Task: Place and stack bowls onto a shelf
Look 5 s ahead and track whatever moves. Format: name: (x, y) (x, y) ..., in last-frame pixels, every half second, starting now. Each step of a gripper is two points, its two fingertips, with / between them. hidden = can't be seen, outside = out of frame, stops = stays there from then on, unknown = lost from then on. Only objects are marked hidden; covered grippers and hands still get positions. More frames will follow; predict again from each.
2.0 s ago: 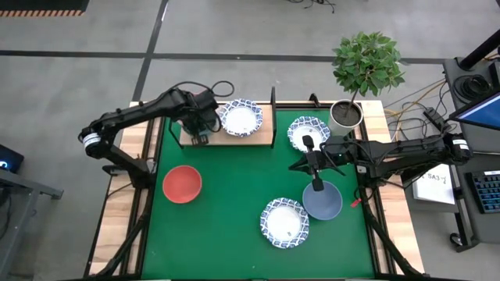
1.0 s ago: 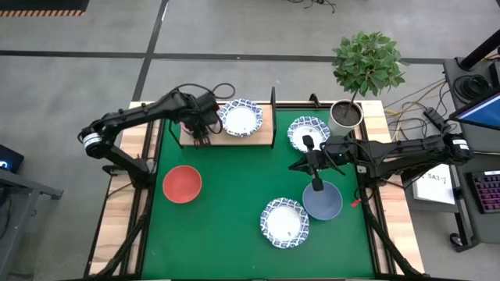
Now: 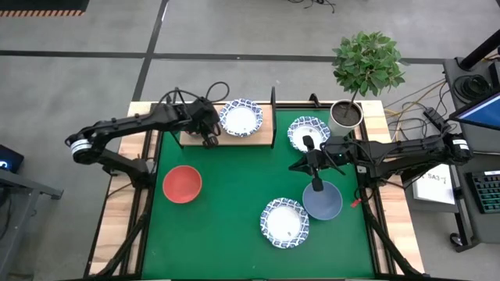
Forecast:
blue patterned plate: (284, 223) (284, 223) (284, 223) (284, 223) (284, 223) (284, 223) (284, 223) (284, 224) (284, 225) (271, 196) (251, 149)
robot's left gripper: (214, 127)/(215, 127) (215, 128)/(215, 128) (212, 125)/(212, 125) (213, 127)/(213, 127) (231, 162)/(231, 162) (224, 181)/(224, 181) (218, 179)/(218, 179) (218, 179)/(218, 179) (218, 179)/(218, 179) (219, 179)/(219, 179) (214, 170)/(214, 170)
robot's right gripper: (288, 169)/(288, 169) (288, 169)/(288, 169) (288, 169)/(288, 169) (288, 168)/(288, 168) (282, 166)/(282, 166) (278, 182)/(278, 181) (280, 196)/(280, 195) (280, 202)/(278, 194) (278, 204)/(277, 201) (273, 198)/(273, 198) (254, 141)/(254, 141)

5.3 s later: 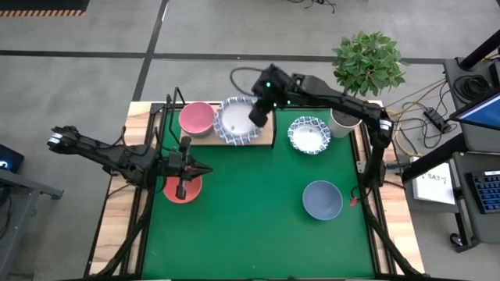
red bowl: (182, 184) (182, 184) (182, 184) (182, 184) (182, 184) (182, 184) (182, 184) (182, 184) (182, 184) (191, 184) (205, 164)
robot's left gripper: (212, 169)/(212, 169) (212, 169)/(212, 169) (212, 170)/(212, 170) (212, 171)/(212, 171) (214, 173)/(214, 173) (213, 169)/(213, 169) (196, 188)/(196, 188) (195, 190)/(199, 194) (196, 191)/(199, 194) (200, 194)/(200, 194) (217, 191)/(217, 191)
robot's right gripper: (253, 106)/(253, 106) (253, 100)/(253, 100) (251, 99)/(254, 96) (248, 109)/(250, 106) (252, 143)/(252, 143) (270, 166)/(270, 166) (280, 163)/(279, 163) stops

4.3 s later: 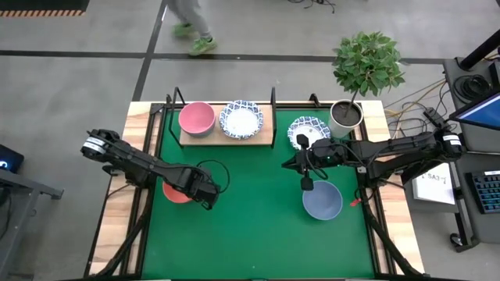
red bowl: (182, 184) (205, 183) (205, 135) (198, 108) (197, 110) (197, 115) stops
robot's left gripper: (199, 193)/(199, 194) (211, 200)/(211, 200) (207, 157)/(207, 157) (202, 126)/(202, 126) (200, 126)/(200, 126) (203, 133)/(203, 133) (204, 130)/(205, 133) (216, 133)/(217, 137) (227, 153)/(228, 158) stops
robot's right gripper: (281, 166)/(281, 166) (281, 166)/(281, 166) (281, 166)/(281, 166) (281, 166)/(281, 166) (282, 167)/(282, 167) (282, 167)/(282, 167) (282, 167)/(282, 167) (284, 160)/(284, 160) (294, 155)/(294, 155) (295, 156)/(296, 150) (298, 150)/(300, 144)

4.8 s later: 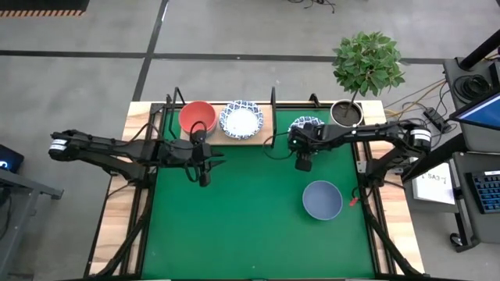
blue patterned plate: (309, 135) (306, 137) (298, 144) (266, 161) (242, 136) (241, 118) stops
robot's left gripper: (224, 156)/(225, 160) (225, 155)/(226, 160) (225, 155)/(226, 159) (226, 154)/(227, 158) (215, 152)/(216, 157) (208, 151)/(209, 156) stops
robot's right gripper: (297, 153)/(299, 146) (298, 150)/(298, 148) (295, 156)/(295, 156) (270, 181)/(270, 180) (247, 152)/(247, 152) (241, 132)/(241, 132) (241, 132)/(241, 132) (239, 133)/(239, 128) (247, 151)/(247, 145) (269, 193)/(272, 187) (302, 207)/(307, 201)

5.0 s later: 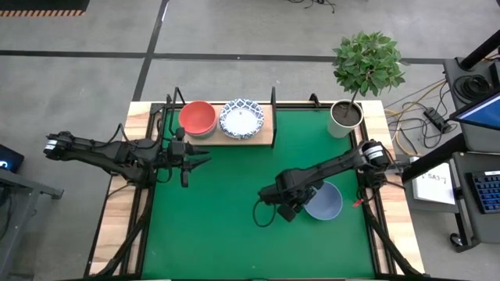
blue bowl: (322, 200) (319, 195) (307, 192) (257, 179) (224, 133) (213, 110) (207, 108) (202, 111) (198, 120) stops
robot's left gripper: (210, 152)/(210, 157) (210, 152)/(211, 157) (210, 152)/(211, 157) (207, 149)/(208, 154) (197, 151)/(197, 156) (183, 147)/(183, 153) (174, 144)/(174, 149) stops
robot's right gripper: (302, 207)/(307, 201) (303, 204)/(306, 200) (301, 209)/(301, 209) (253, 202)/(253, 202) (230, 150)/(230, 149) (218, 127)/(218, 127) (210, 126)/(210, 126) (208, 126)/(208, 126) (207, 127)/(207, 123) (200, 112)/(200, 111) (197, 121)/(197, 121)

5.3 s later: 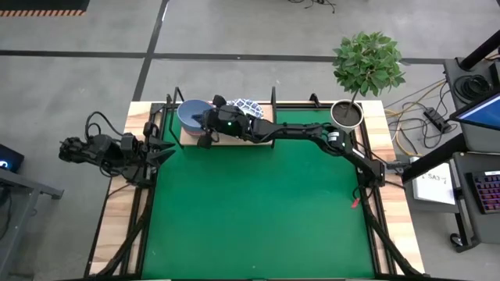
robot's left gripper: (175, 145)/(174, 150) (175, 145)/(174, 150) (179, 136)/(179, 140) (188, 140)/(189, 145) (214, 121)/(216, 125) (215, 90)/(218, 93) (221, 92)/(224, 95) (222, 95)/(225, 97) (220, 106)/(222, 109) (201, 130)/(202, 134) (198, 154)/(197, 158)
robot's right gripper: (194, 115)/(194, 115) (195, 124)/(195, 124) (204, 123)/(204, 123) (238, 144)/(238, 144) (262, 153)/(262, 153) (267, 158)/(267, 158) (267, 157)/(267, 157) (267, 157)/(267, 157) (269, 160)/(269, 160) (286, 151)/(286, 151) (303, 150)/(303, 150)

